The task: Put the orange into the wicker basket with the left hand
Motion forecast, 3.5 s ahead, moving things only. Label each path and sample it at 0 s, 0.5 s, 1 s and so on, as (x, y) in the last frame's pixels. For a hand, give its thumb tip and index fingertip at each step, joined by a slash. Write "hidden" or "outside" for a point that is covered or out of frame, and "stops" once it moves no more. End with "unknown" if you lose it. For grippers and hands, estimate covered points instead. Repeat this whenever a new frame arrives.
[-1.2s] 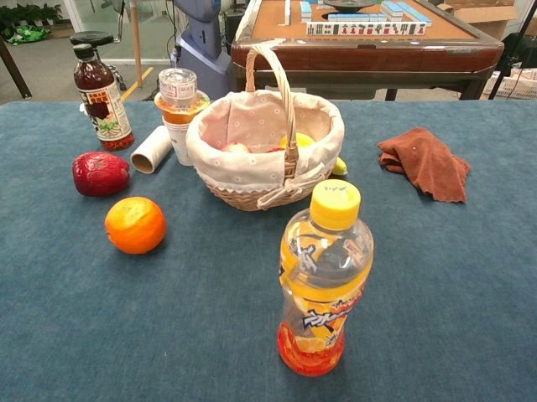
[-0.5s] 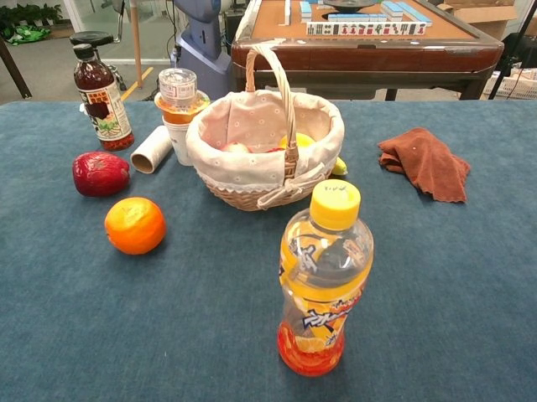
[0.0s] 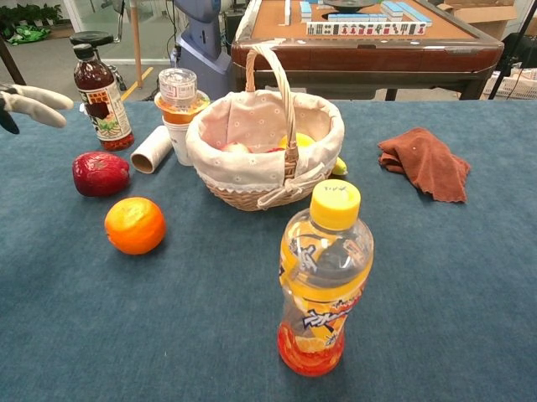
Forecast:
orange: (135, 225) (135, 225) (135, 225) (133, 211) (134, 135) (183, 102) (227, 126) (239, 147)
left robot hand: (0, 203)/(65, 123) (55, 236)/(132, 166) (98, 245)/(166, 185) (116, 236)/(168, 185) (123, 167)/(157, 105) (177, 131)/(200, 72) (201, 125)/(218, 52) (123, 131)/(139, 42)

